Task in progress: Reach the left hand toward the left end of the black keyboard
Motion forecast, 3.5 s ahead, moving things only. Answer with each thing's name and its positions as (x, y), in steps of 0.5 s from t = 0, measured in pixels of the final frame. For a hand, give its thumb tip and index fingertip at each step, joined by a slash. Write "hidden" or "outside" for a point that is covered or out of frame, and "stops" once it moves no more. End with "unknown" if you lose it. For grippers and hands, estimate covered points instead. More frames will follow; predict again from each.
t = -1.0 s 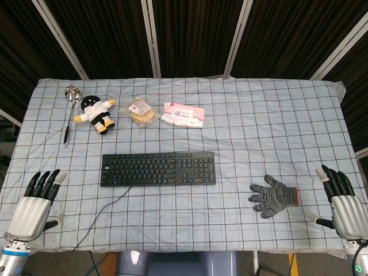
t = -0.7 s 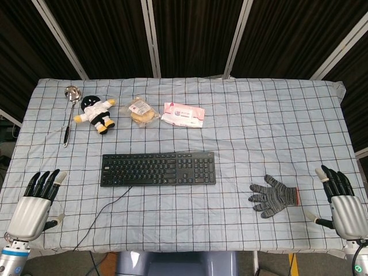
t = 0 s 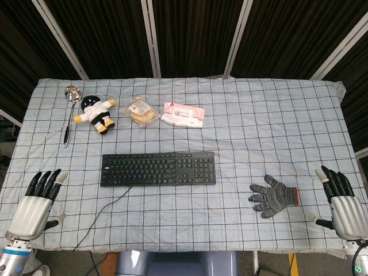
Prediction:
left robot hand: (64, 214)/(66, 171) (66, 205)/(68, 168) (73, 186)/(83, 162) (90, 179)/(99, 159) (97, 180)/(105, 161) stops

